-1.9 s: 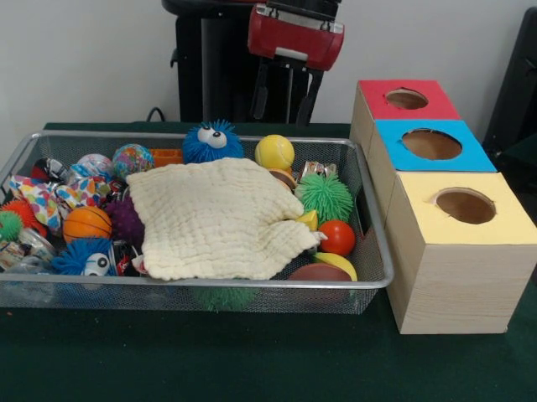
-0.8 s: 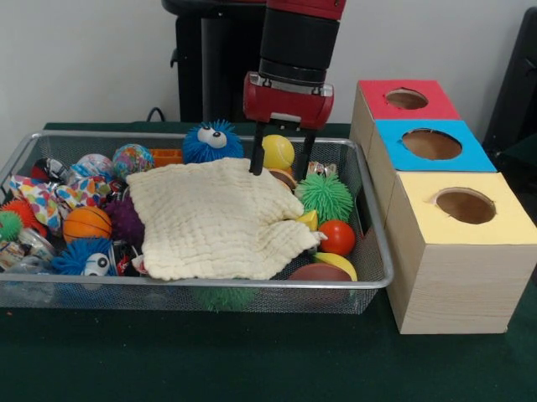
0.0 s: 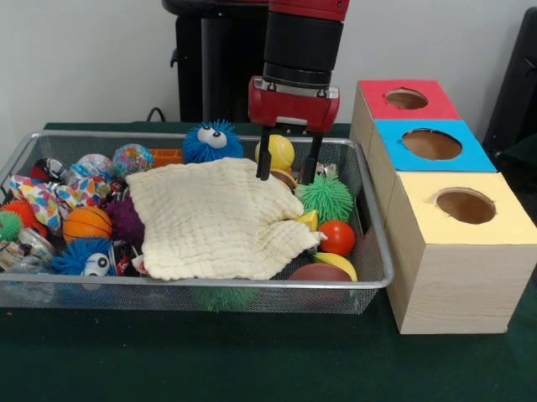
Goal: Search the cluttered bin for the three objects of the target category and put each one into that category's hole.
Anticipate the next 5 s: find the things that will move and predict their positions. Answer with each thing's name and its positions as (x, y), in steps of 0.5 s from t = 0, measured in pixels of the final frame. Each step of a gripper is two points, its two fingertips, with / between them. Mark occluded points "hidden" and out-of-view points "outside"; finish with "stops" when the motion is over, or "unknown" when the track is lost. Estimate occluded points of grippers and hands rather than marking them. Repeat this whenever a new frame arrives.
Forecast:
gripper: (299, 183)/(266, 180) (298, 184)/(265, 181) (296, 186)/(263, 182) (275, 192)/(243, 187) (262, 199)/(230, 194) (254, 211)/(224, 206) (248, 222)/(219, 218) (243, 226)/(219, 222) (228, 225)/(228, 225) (225, 209)/(225, 209) (220, 161)/(220, 161)

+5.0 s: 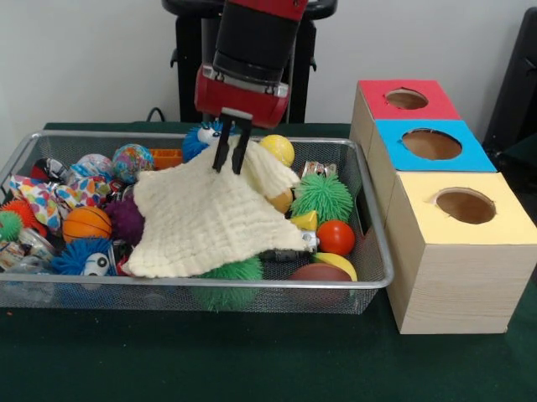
cream cloth: (213, 211) (210, 201) (202, 200) (162, 196) (131, 193) (136, 199) (143, 204) (150, 205) stops
light blue cloth: hidden (245, 203) (239, 199) (219, 192) (203, 185) (207, 188) (213, 191) (219, 193) stops
gripper: (220, 168)/(220, 168) (215, 155)/(215, 155) (202, 154)/(202, 154) (151, 148)/(151, 148) (115, 141)/(115, 141) (121, 154)/(121, 154) (133, 166)/(124, 164) (148, 171)/(115, 162) (143, 163)/(109, 154) (148, 134)/(111, 124) (191, 126)/(154, 119)

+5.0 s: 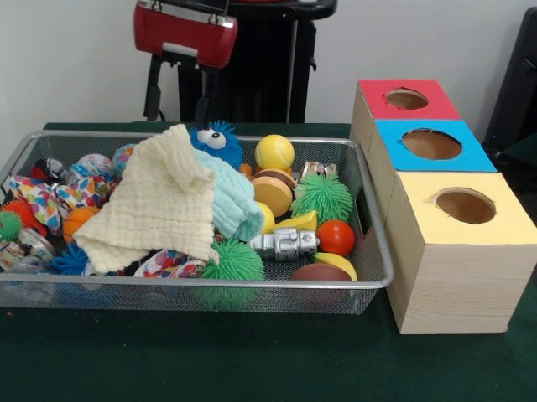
cream cloth: (151, 205) (151, 205) (151, 205) (151, 205) (151, 205) (151, 205) (151, 205) (151, 205) (151, 205) (150, 205) (134, 203)
light blue cloth: (220, 193) (220, 193) (220, 193) (220, 193) (220, 193) (220, 193) (220, 193) (220, 193) (220, 193) (218, 192) (199, 186)
gripper: (190, 126)/(153, 119) (240, 124)/(203, 119) (278, 127)/(242, 124) (285, 149)/(252, 147) (300, 158)/(269, 158) (302, 164)/(271, 163) (302, 172)/(273, 172) (306, 190)/(277, 191) (304, 211)/(274, 212) (272, 212)/(242, 211) (237, 207)/(207, 203)

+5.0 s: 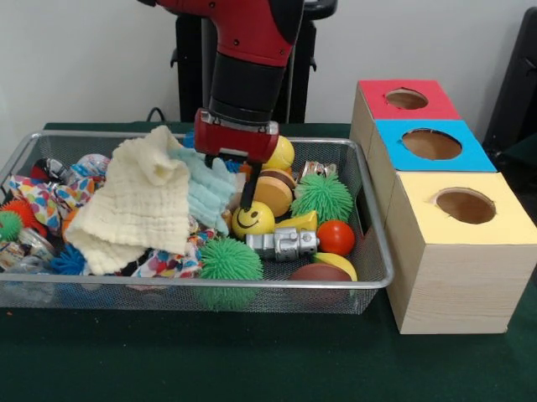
cream cloth: (134, 203) (121, 206) stops
light blue cloth: (199, 186) (185, 183) (189, 184) (194, 187) (196, 188) (196, 188) (196, 188) (196, 189) (195, 189) (193, 189) (190, 190)
gripper: (237, 207)/(207, 203) (208, 185)/(177, 177) (175, 163)/(141, 152) (176, 183)/(142, 175) (220, 162)/(187, 157) (260, 150)/(227, 147) (274, 189)/(241, 188) (281, 212)/(250, 212) (282, 225)/(252, 225) (261, 221)/(231, 220) (246, 220)/(215, 219)

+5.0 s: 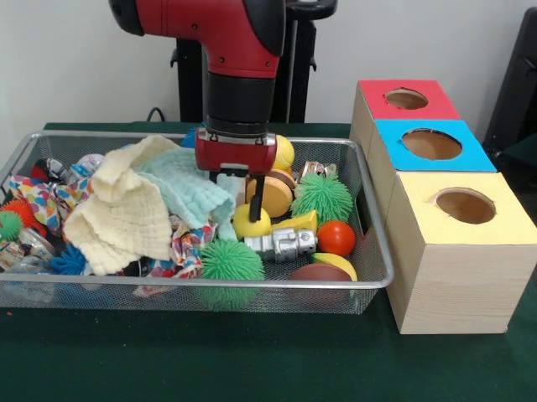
cream cloth: (120, 207) (99, 199) (79, 196) (67, 198) (67, 203) (67, 205) (74, 205) stops
light blue cloth: (190, 190) (161, 189) (139, 191) (124, 187) (124, 176) (120, 188) (132, 190) (137, 189) stops
polka-dot fabric: (180, 252) (161, 249) (144, 247) (137, 251) (147, 253) (154, 254) (171, 252) (177, 251) stops
gripper: (242, 221)/(212, 219) (199, 222)/(168, 218) (179, 226)/(147, 221) (153, 219)/(120, 212) (132, 178)/(100, 167) (123, 201)/(91, 193) (167, 202)/(134, 197) (226, 176)/(192, 171) (236, 175)/(202, 172) (231, 203)/(199, 201) (244, 221)/(212, 220)

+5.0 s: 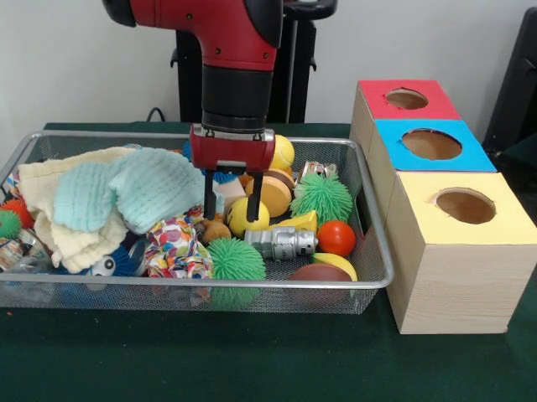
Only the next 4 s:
gripper: (243, 221)/(211, 219) (253, 227)/(223, 226) (264, 233)/(236, 232) (258, 237)/(229, 235) (247, 231)/(218, 227) (228, 216)/(199, 210) (214, 223)/(185, 216) (211, 229)/(182, 223) (226, 233)/(197, 229)

